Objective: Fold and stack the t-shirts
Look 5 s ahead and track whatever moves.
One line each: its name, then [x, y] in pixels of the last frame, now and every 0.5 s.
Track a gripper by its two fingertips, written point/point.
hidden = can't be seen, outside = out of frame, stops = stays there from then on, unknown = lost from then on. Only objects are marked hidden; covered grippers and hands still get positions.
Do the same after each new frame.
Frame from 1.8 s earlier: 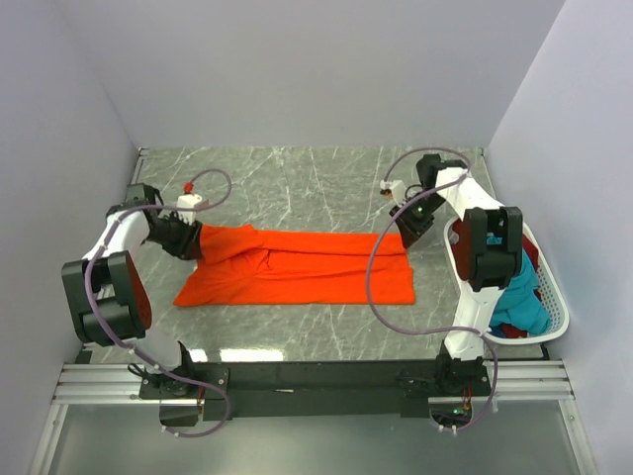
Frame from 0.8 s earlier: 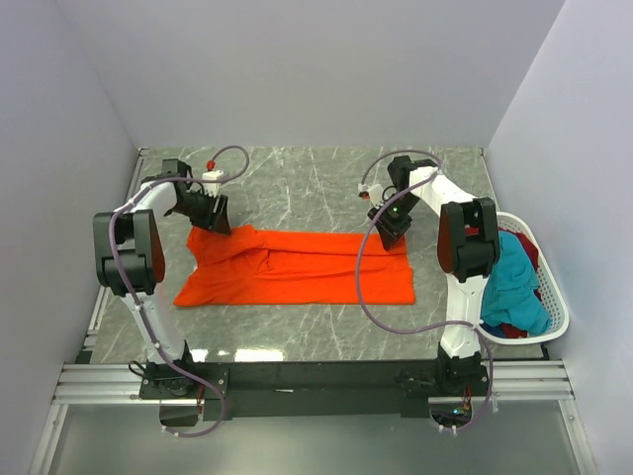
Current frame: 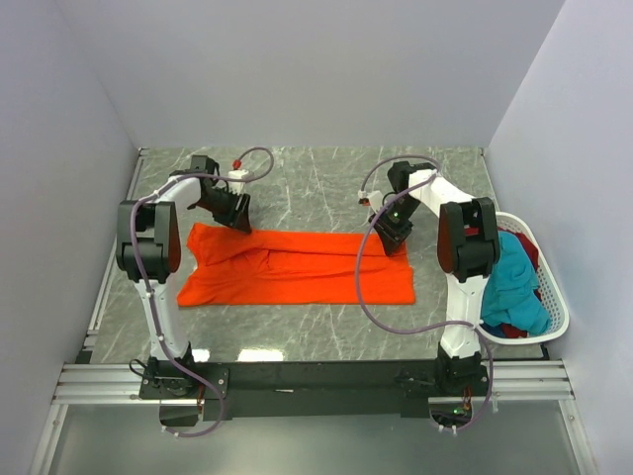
robot's left gripper: [241, 227]/[251, 232] [248, 228]/[248, 228] [244, 268]/[244, 268] [237, 276]/[244, 284] [228, 238]/[236, 242] [213, 267]/[217, 270] [244, 245]/[250, 252] [239, 237]/[248, 240] [194, 228]/[204, 227] [201, 243]/[201, 243] [187, 248]/[191, 247]
robot's right gripper: [387, 255]/[391, 252] [388, 254]/[392, 250] [393, 250]/[397, 246] [392, 246]/[397, 242] [388, 241]/[393, 237] [392, 251]/[396, 248] [401, 252]/[401, 252] [398, 247]/[401, 243] [385, 240]/[388, 237] [389, 241]/[392, 239] [390, 242]/[393, 239]

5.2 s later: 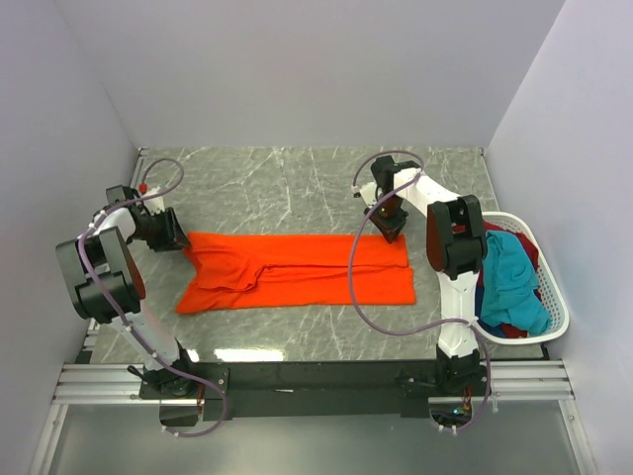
orange t-shirt: [294, 271] [294, 271] [289, 256] [288, 252] [288, 253] [289, 254] [290, 255] [291, 255] [291, 256] [291, 257] [279, 249]
robot's left gripper: [182, 247]/[191, 244] [190, 247]/[198, 242] [188, 218]/[196, 212] [177, 202]/[189, 197] [188, 232]/[190, 231] [194, 244]/[195, 243] [190, 245]/[190, 244] [179, 223]/[182, 222] [216, 244]/[217, 244] [208, 242]/[208, 242] [211, 184]/[217, 183]
robot's right gripper: [390, 242]/[393, 239] [391, 245]/[393, 243] [392, 250]/[394, 248] [383, 252]/[385, 251] [380, 263]/[382, 262] [382, 267]/[383, 265] [384, 267]/[385, 265] [382, 268]/[384, 267] [385, 257]/[387, 254] [383, 286]/[385, 283] [335, 300]/[337, 297]

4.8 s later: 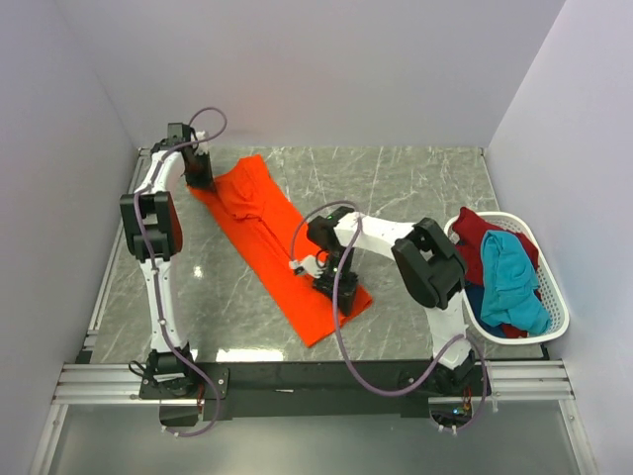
orange t-shirt: [279, 249] [279, 249] [277, 270] [282, 258] [282, 250] [282, 249] [285, 250] [289, 250] stops
robot's left gripper: [214, 189]/[216, 189] [215, 184]/[221, 183] [232, 199]/[239, 198] [274, 192]/[279, 192] [269, 161]/[287, 162] [215, 196]/[239, 202] [206, 240]/[229, 258] [224, 275]/[234, 308] [263, 328]/[256, 352] [265, 336]/[259, 353] [264, 345]/[262, 352]
robot's right gripper: [346, 315]/[348, 312] [340, 285]/[342, 283] [320, 330]/[322, 327] [320, 287]/[322, 285] [332, 251]/[336, 249] [307, 278]/[310, 275] [315, 305]/[318, 302] [333, 301]/[336, 290] [347, 342]/[342, 328] [336, 342]/[331, 332] [335, 338]/[334, 336]

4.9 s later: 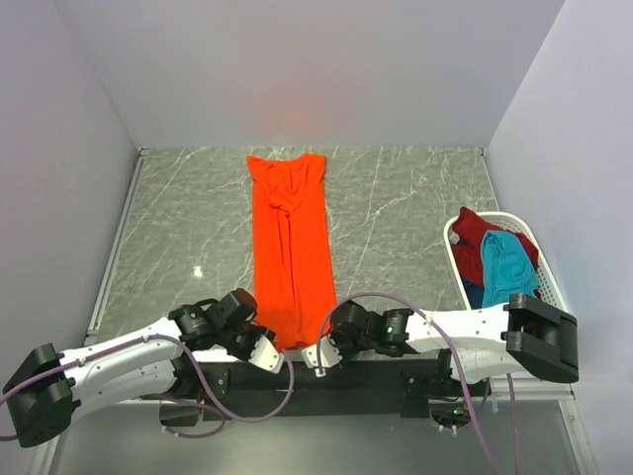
orange t-shirt: [292, 250] [290, 239] [289, 231] [289, 219] [289, 214] [289, 214] [289, 214] [289, 214] [288, 212] [287, 217] [290, 251]
robot's left gripper: [265, 342]/[260, 354] [263, 341]/[263, 341] [255, 281]/[255, 281] [255, 228]/[255, 228] [248, 196]/[253, 212] [252, 255]/[252, 275] [258, 261]/[257, 278] [258, 268]/[258, 270] [259, 265]/[259, 266] [254, 252]/[254, 253] [256, 284]/[256, 285]
robot's right gripper: [336, 340]/[332, 334] [335, 332]/[335, 332] [328, 281]/[328, 281] [324, 227]/[324, 227] [328, 214]/[328, 199] [327, 265]/[325, 255] [326, 268]/[324, 258] [328, 272]/[325, 260] [327, 265]/[327, 265] [329, 249]/[329, 249] [342, 279]/[342, 279]

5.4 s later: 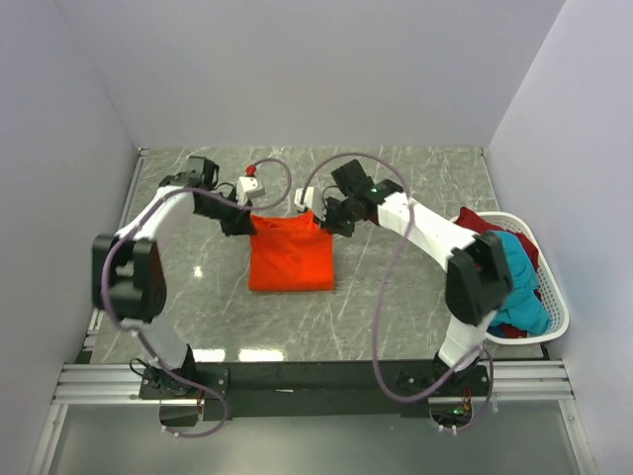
orange t-shirt: [291, 253] [293, 257] [292, 275] stops
robot's left gripper: [256, 232]/[257, 232] [261, 252]/[262, 252] [251, 253]/[256, 262] [283, 253]/[283, 267] [289, 268]/[288, 275] [288, 267]/[288, 267] [284, 244]/[284, 244] [285, 246]/[285, 246] [278, 232]/[279, 246] [253, 231]/[260, 237] [256, 243]/[263, 246]
robot's right gripper: [329, 232]/[329, 232] [328, 247]/[328, 247] [328, 257]/[332, 251] [303, 236]/[304, 236] [289, 238]/[290, 238] [285, 264]/[286, 265] [286, 267]/[286, 267] [287, 265]/[288, 265] [304, 224]/[313, 222] [325, 230]/[333, 230] [322, 242]/[329, 242]

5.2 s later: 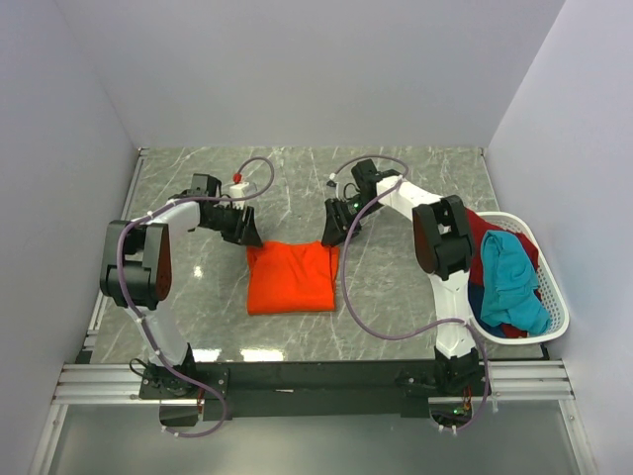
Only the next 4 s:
orange t-shirt: [292, 278] [292, 278] [292, 276] [292, 262] [292, 252] stops
robot's left gripper: [256, 243]/[263, 245] [255, 240]/[261, 242] [252, 237]/[252, 237] [251, 226]/[251, 226] [236, 214]/[244, 214] [274, 231]/[276, 231] [259, 231]/[261, 229] [275, 272]/[276, 270] [266, 273]/[268, 271]
robot's right gripper: [321, 245]/[329, 246] [324, 245]/[325, 245] [329, 248]/[329, 248] [332, 230]/[332, 230] [329, 209]/[338, 210] [296, 224]/[299, 225] [313, 229]/[318, 232] [296, 277]/[299, 279] [307, 278]/[310, 279]

